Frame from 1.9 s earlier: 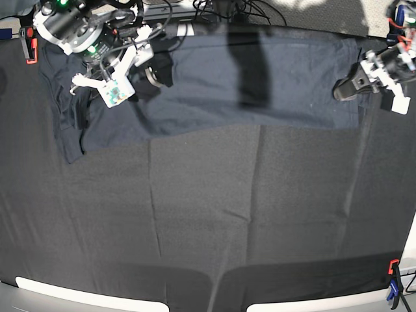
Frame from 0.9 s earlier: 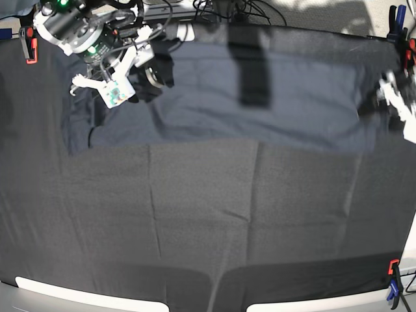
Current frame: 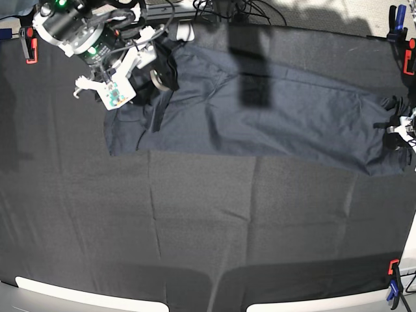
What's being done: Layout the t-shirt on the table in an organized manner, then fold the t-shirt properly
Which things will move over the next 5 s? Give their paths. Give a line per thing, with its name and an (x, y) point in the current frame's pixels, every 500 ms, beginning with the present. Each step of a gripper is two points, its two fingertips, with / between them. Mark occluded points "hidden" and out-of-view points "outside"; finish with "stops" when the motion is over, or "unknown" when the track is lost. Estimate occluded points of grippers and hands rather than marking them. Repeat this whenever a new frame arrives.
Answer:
dark navy t-shirt: (236, 106) (228, 105) (210, 101) (205, 100) stops
robot's left gripper: (387, 145)/(386, 145) (349, 146)/(348, 146) (286, 124)/(285, 123) (258, 122)/(257, 121) (241, 127)/(229, 115) (263, 141)/(251, 127) (281, 156)/(268, 141) (277, 155)/(264, 140) stops
robot's right gripper: (164, 88)/(143, 104) (164, 100)/(142, 116) (163, 106)/(142, 122) (163, 106)/(141, 121) (163, 106)/(141, 121) (162, 107)/(140, 122) (109, 125)/(85, 130) (100, 129)/(85, 128) (102, 144)/(87, 144) (106, 146)/(83, 145) (97, 135)/(72, 135)

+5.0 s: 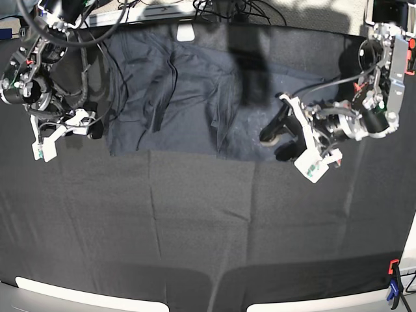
dark navy t-shirt: (205, 100) (205, 100) (206, 100) (207, 100) (208, 101) (194, 110) (180, 122) (189, 133) (208, 142) (218, 144) (220, 144)
robot's left gripper: (276, 153)/(263, 138) (276, 148)/(263, 133) (276, 148)/(263, 133) (276, 148)/(263, 133) (276, 148)/(263, 133) (275, 136)/(263, 122) (241, 135)/(228, 122) (248, 116)/(234, 103) (258, 103)/(244, 92) (300, 113)/(283, 103) (308, 117)/(291, 107)
robot's right gripper: (97, 135)/(72, 135) (115, 130)/(94, 128) (130, 130)/(112, 127) (148, 124)/(131, 122) (149, 120)/(147, 120) (144, 119)/(143, 119) (96, 162)/(95, 162) (127, 180)/(125, 180) (207, 184)/(206, 184) (234, 175)/(232, 176) (243, 179)/(242, 180)

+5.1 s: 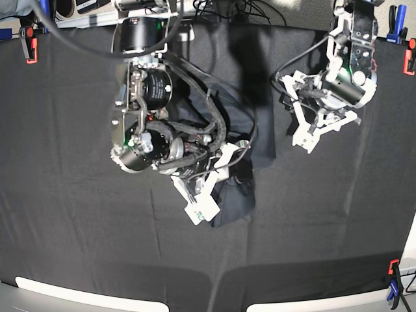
dark navy t-shirt: (220, 144) (223, 139) (222, 139) (223, 139) (224, 138) (225, 137) (225, 138) (225, 138) (225, 138) (227, 134) (232, 130)
robot's left gripper: (308, 117)/(291, 107) (316, 121)/(299, 112) (358, 129)/(341, 122) (349, 129)/(331, 122) stops
robot's right gripper: (245, 179)/(241, 181) (286, 188)/(272, 199) (221, 216)/(199, 228) (120, 148)/(100, 150) (184, 145)/(168, 149) (291, 112)/(277, 126) (235, 152)/(216, 163) (190, 138)/(171, 143) (201, 132)/(185, 137) (239, 127)/(238, 128) (294, 93)/(294, 94)

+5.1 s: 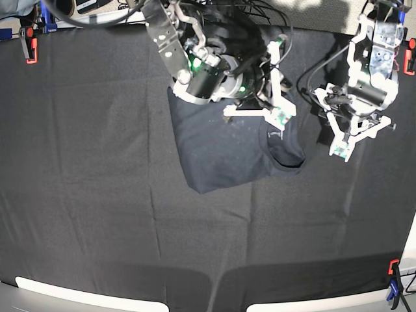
dark navy t-shirt: (235, 129) (234, 130) (234, 130) (235, 131) (236, 133) (243, 145) (243, 139) (241, 128) (240, 122) stops
robot's left gripper: (349, 129)/(331, 122) (349, 130)/(331, 122) (326, 157)/(307, 149) (236, 104)/(220, 88) (243, 97)/(227, 86) (292, 131)/(277, 119) (296, 139)/(282, 127) (296, 144)/(282, 132) (297, 147)/(282, 135) (300, 175)/(283, 163) (254, 146)/(234, 136)
robot's right gripper: (290, 94)/(289, 95) (312, 109)/(298, 127) (269, 226)/(248, 242) (221, 242)/(204, 247) (229, 193)/(214, 197) (211, 174)/(197, 178) (209, 123)/(194, 131) (235, 121)/(219, 129) (211, 124)/(194, 133) (148, 156)/(128, 163) (48, 156)/(30, 155)

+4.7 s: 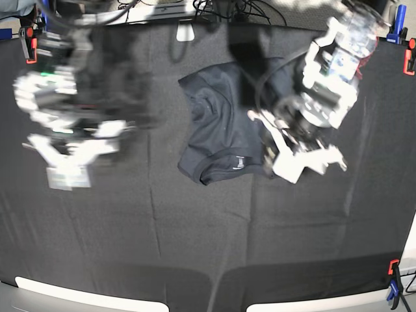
robot's left gripper: (282, 169)/(263, 159) (251, 131)/(234, 123) (241, 162)/(222, 154) (242, 130)/(224, 123) (188, 112)/(171, 100) (188, 168)/(170, 153) (187, 162)/(172, 148) (197, 180)/(181, 169) (207, 165)/(190, 157) (218, 156)/(203, 147) (218, 157)/(202, 148)
robot's right gripper: (94, 163)/(73, 166) (41, 154)/(23, 152) stops

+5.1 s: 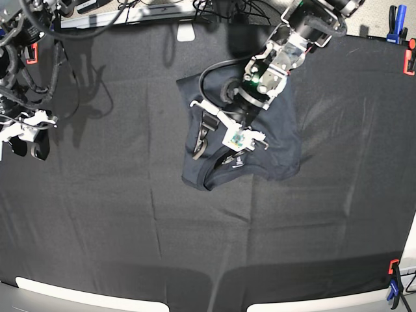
robot's left gripper: (219, 159)/(202, 150) (216, 165)/(200, 156) (218, 173)/(202, 163) (230, 184)/(213, 173) (272, 228)/(252, 217) (305, 223)/(285, 215) (352, 228)/(332, 223) (368, 203)/(348, 202) (413, 133)/(393, 133) (405, 70)/(386, 67) (384, 3)/outside
robot's right gripper: (44, 156)/(26, 154) (44, 156)/(26, 154) (44, 156)/(26, 154) (44, 156)/(26, 154) (51, 167)/(34, 166) (54, 188)/(38, 188) (48, 202)/(32, 202) (71, 198)/(52, 200) (75, 137)/(55, 143) (90, 69)/(71, 77) outside/(80, 3)

